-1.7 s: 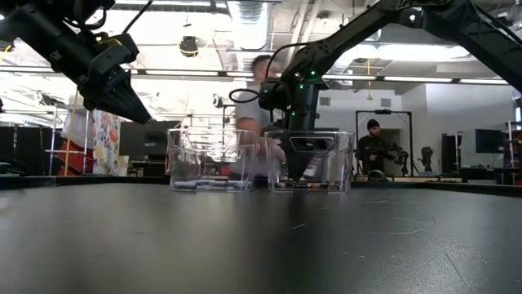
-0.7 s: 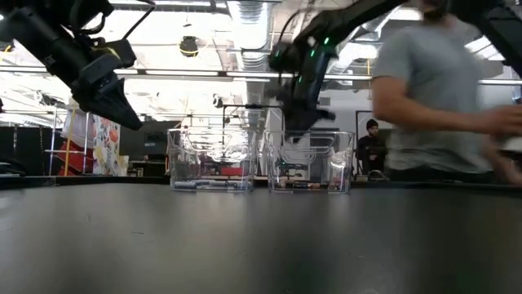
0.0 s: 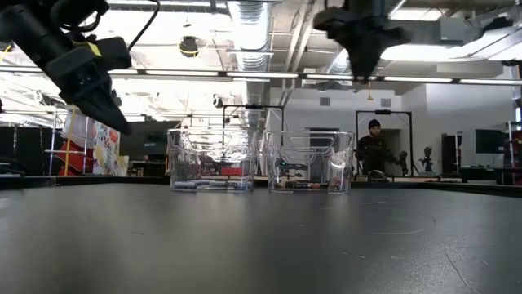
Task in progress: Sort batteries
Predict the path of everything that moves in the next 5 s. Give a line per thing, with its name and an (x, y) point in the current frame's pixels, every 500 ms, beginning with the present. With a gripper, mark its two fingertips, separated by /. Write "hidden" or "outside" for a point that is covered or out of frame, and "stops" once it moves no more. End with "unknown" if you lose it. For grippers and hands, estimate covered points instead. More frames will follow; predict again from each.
robot's right gripper: (358, 83)/(368, 84) outside outside outside outside outside outside outside outside outside outside

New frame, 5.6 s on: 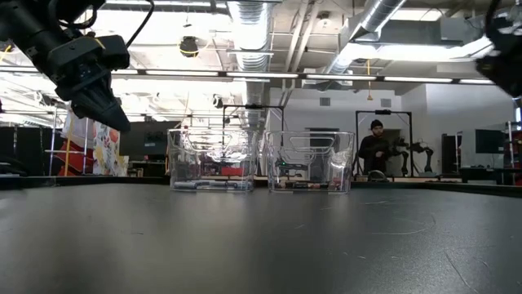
robot's left gripper: (128, 129)/(128, 126) (136, 122)/(135, 118) (134, 123)/(133, 119) stops
robot's right gripper: outside outside outside outside outside outside outside outside outside (503, 176)/(506, 177) (270, 94)/(271, 96)

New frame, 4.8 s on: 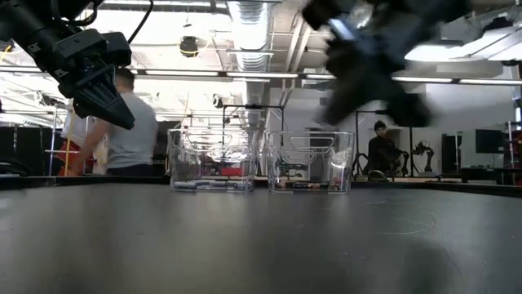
silver battery: (323, 119) (250, 60) (225, 102) (230, 173) (229, 180) (228, 185) stops
robot's left gripper: (132, 125)/(132, 121) (132, 125)/(132, 121) (135, 125)/(135, 121) (134, 126)/(135, 121) (134, 126)/(135, 121) (134, 126)/(135, 121) (134, 126)/(135, 121) (117, 139)/(117, 136) (126, 132)/(125, 128) (139, 128)/(138, 121) (139, 145)/(136, 139)
robot's right gripper: (324, 126)/(326, 128) (250, 56)/(250, 57) (224, 100)/(225, 100) (229, 170)/(229, 170) (224, 172)/(227, 173) (226, 162)/(231, 163) (271, 88)/(277, 90) (360, 75)/(369, 77) outside outside outside

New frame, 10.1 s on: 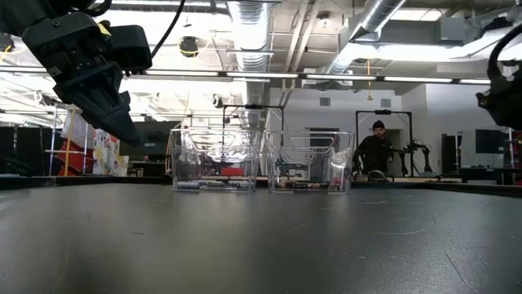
black and copper battery: hidden hidden hidden hidden (303, 96) (292, 97) (300, 155) (305, 182) stops
robot's left gripper: (137, 144)/(133, 138) (137, 144)/(133, 138) (137, 144)/(133, 138) (148, 144)/(145, 141) (144, 160)/(142, 158) (156, 162)/(158, 160) (160, 161)/(166, 158) (160, 161)/(166, 158) (160, 161)/(166, 158) (158, 162)/(162, 159) (137, 167)/(135, 164)
robot's right gripper: outside outside outside (500, 170)/(504, 171) (305, 98)/(307, 99) (292, 97)/(293, 97) (299, 156)/(299, 156) (304, 184)/(306, 184) (306, 178)/(311, 179) (309, 127)/(316, 130) (339, 56)/(348, 60)

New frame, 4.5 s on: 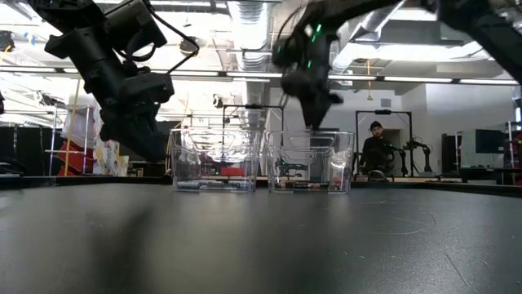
robot's left gripper: (158, 162)/(162, 159) (137, 167)/(135, 164) (130, 167)/(127, 163) (149, 155)/(147, 149) stops
robot's right gripper: (309, 127)/(316, 130) (339, 56)/(348, 60) (479, 83)/(497, 87) outside outside outside outside outside outside outside outside

